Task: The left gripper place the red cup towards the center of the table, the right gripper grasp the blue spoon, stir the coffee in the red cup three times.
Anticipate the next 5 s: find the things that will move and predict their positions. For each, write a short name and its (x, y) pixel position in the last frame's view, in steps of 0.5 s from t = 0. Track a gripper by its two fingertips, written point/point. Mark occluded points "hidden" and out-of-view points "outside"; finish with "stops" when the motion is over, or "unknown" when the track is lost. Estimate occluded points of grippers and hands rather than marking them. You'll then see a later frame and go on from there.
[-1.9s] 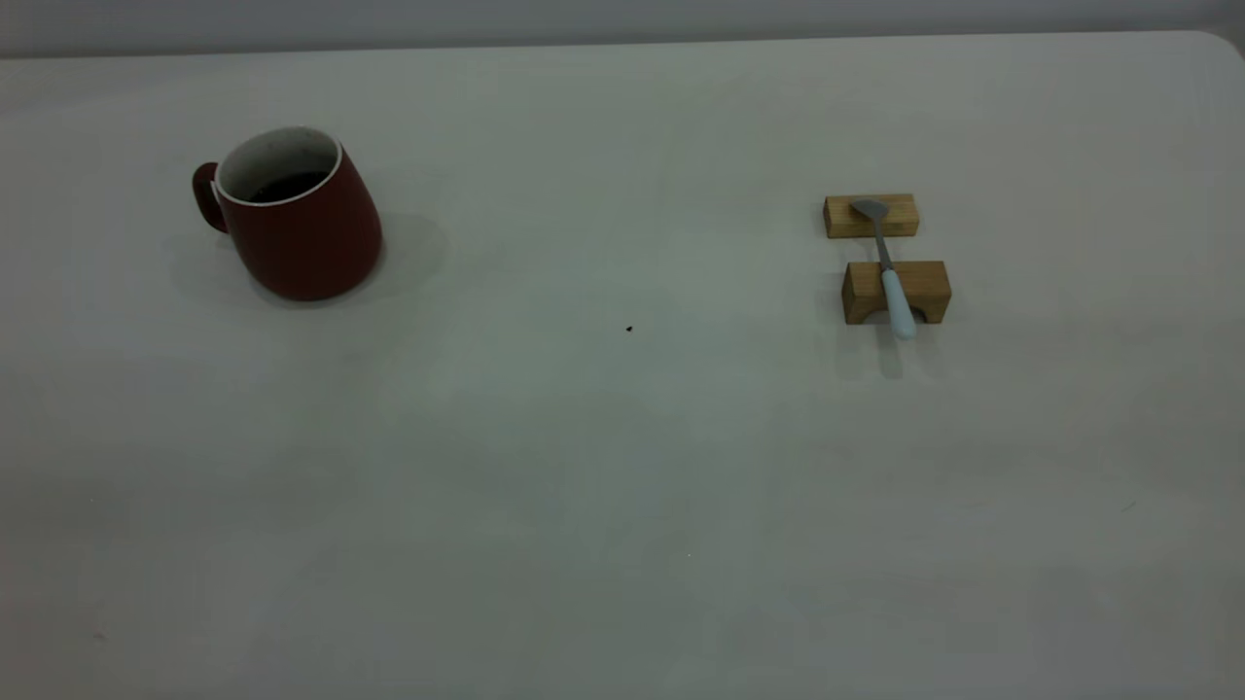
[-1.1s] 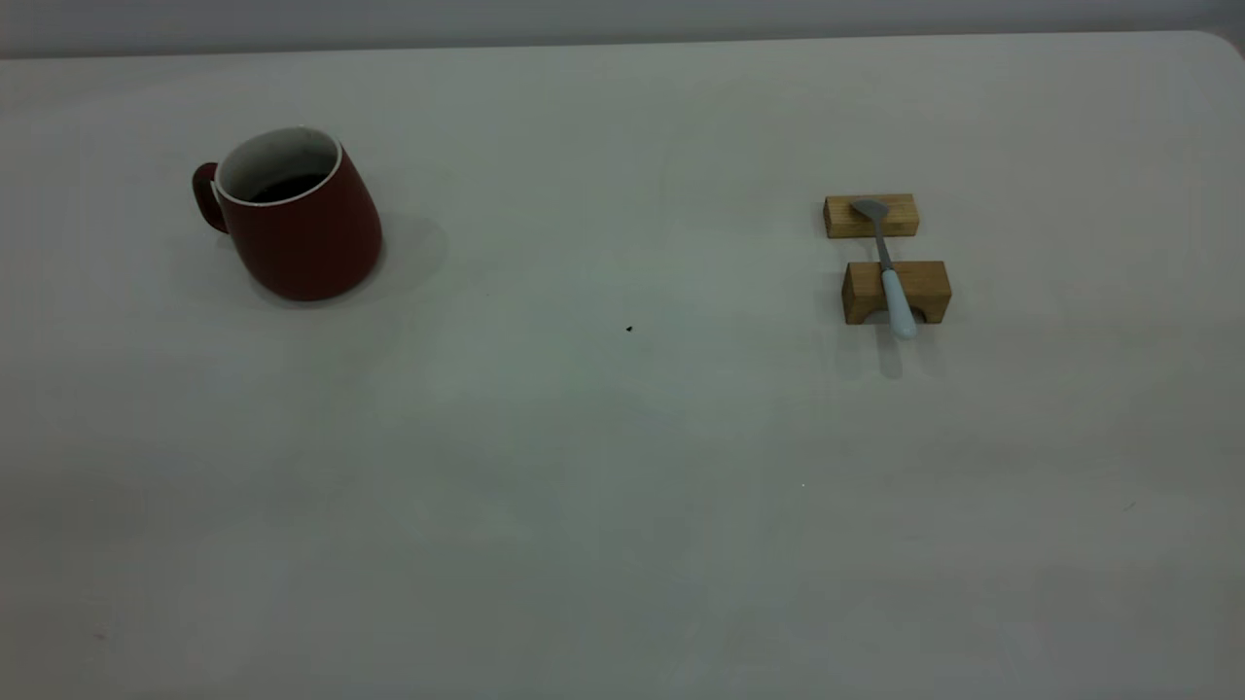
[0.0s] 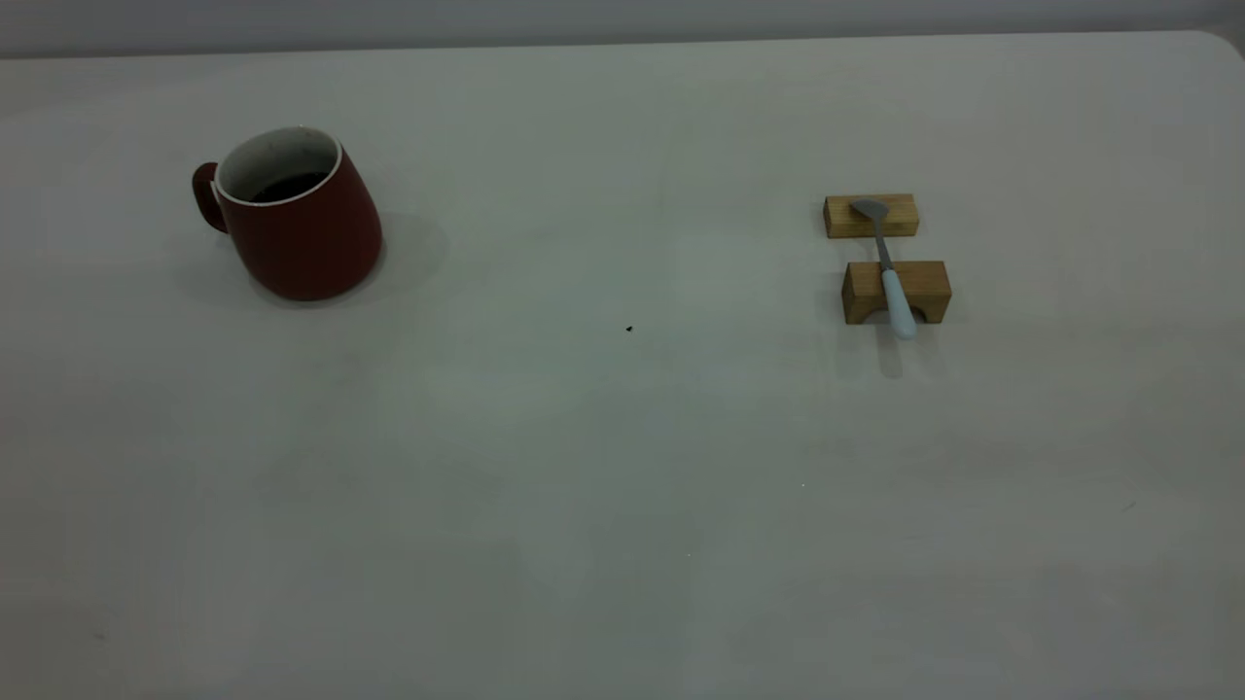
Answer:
red cup: (294, 214) (294, 214) (294, 214) (294, 214) (295, 214) (315, 214) (401, 220) (517, 228) (567, 233) stops
robot's left gripper: outside outside outside outside/(19, 90) (137, 156)/(144, 192) (250, 161)/(240, 200) (319, 180)/(305, 217) (446, 187)/(444, 225) (496, 192)/(498, 230) outside outside

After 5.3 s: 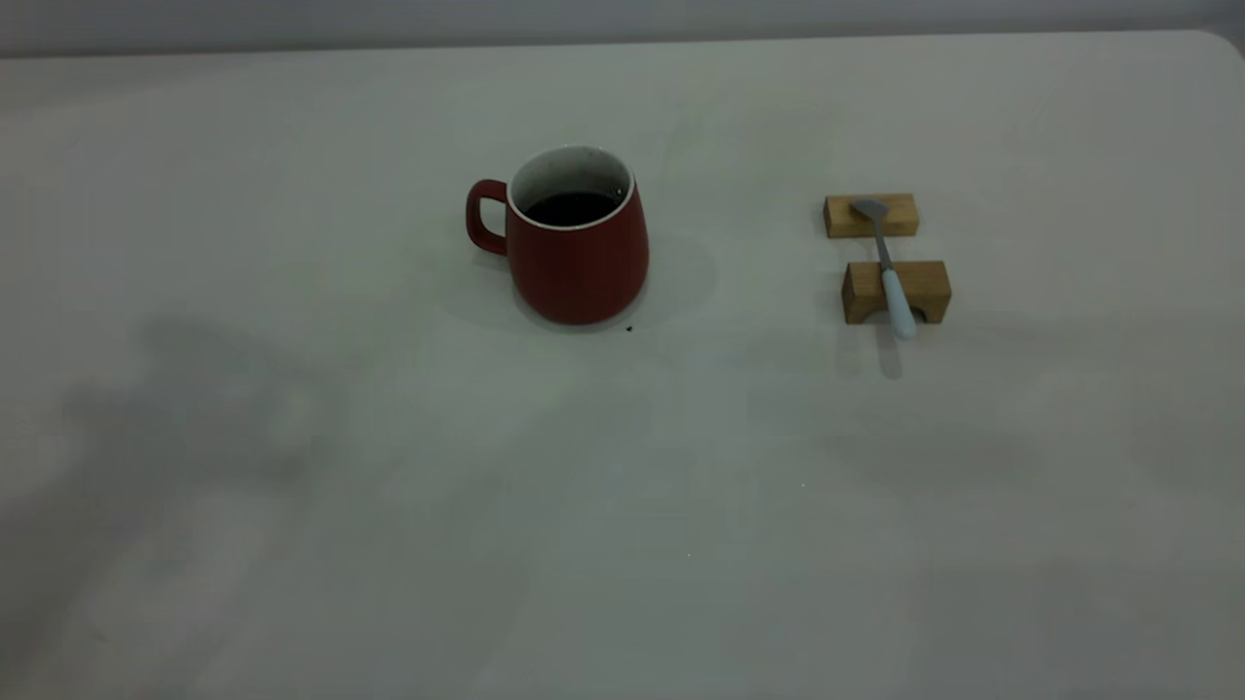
robot's right gripper: outside outside outside outside outside outside outside (952, 185)/(1041, 203) (864, 250)/(946, 255) (852, 312)/(930, 310) (849, 348)/(924, 346)

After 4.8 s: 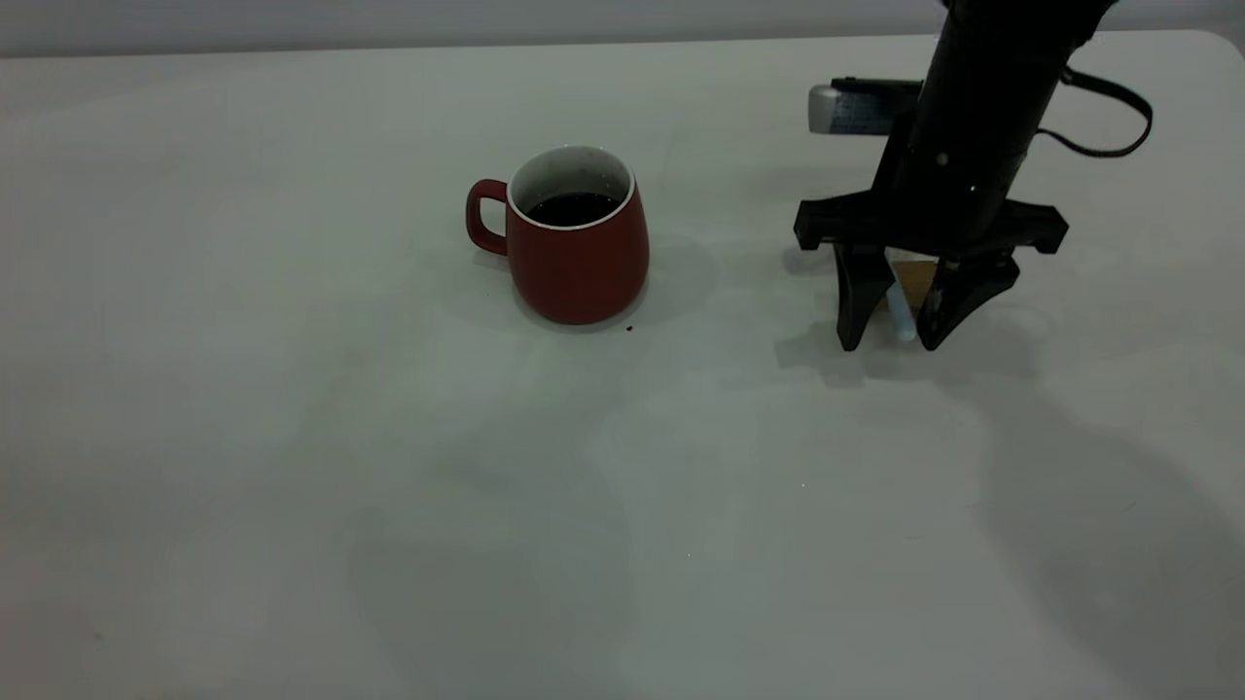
blue-handled spoon: (889, 270) (884, 230) (879, 189) (735, 114) (599, 58) hidden (565, 57) (581, 137) (564, 164) (598, 173) (587, 173)
robot's right gripper: (849, 336)/(925, 335) (862, 342)/(909, 340) (899, 317)/(918, 315) (689, 165)/(708, 176) (506, 0)/(520, 27) outside outside (539, 64)/(538, 78) (484, 108)/(483, 122) (557, 92)/(555, 106) (484, 103)/(483, 118)

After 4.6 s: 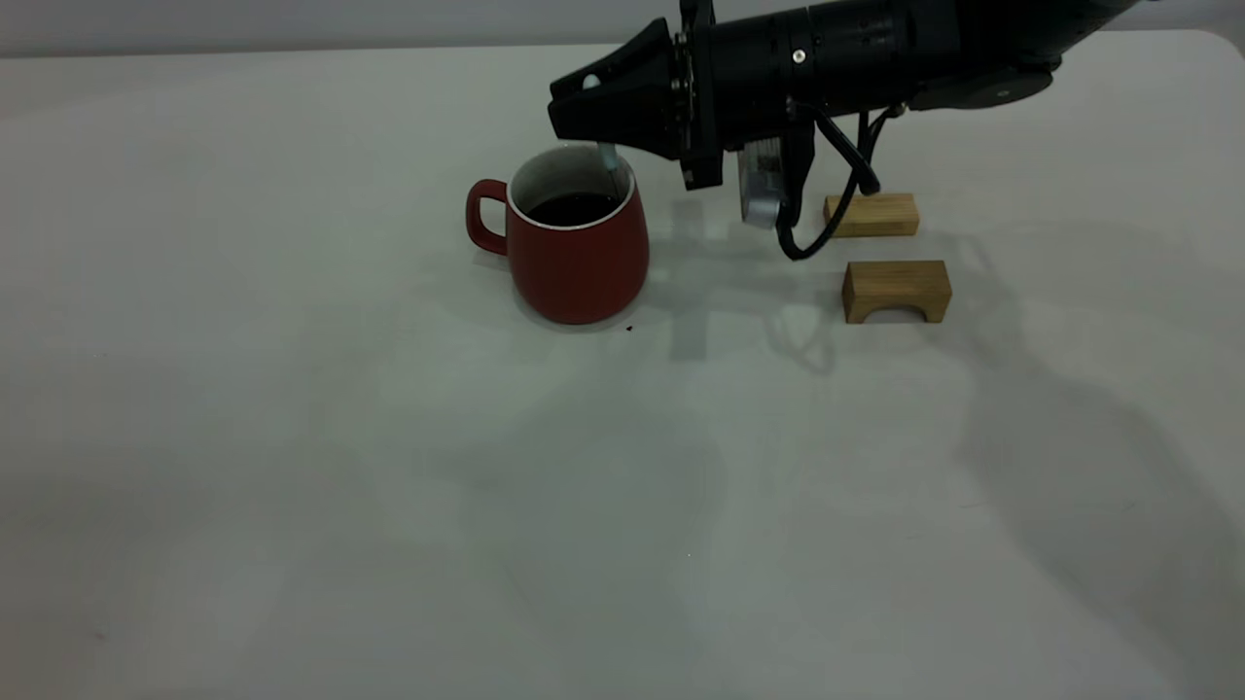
blue-handled spoon: (609, 175) (582, 173) (555, 171) (536, 166) (570, 167) (589, 204) (584, 228) (576, 234) stops
robot's right gripper: (560, 104)/(559, 117) (476, 93)/(475, 109) (553, 89)/(551, 103) (467, 80)/(466, 96) (536, 90)/(534, 104) (539, 104)/(546, 165) (546, 98)/(598, 187) (689, 45)/(778, 97) outside outside outside

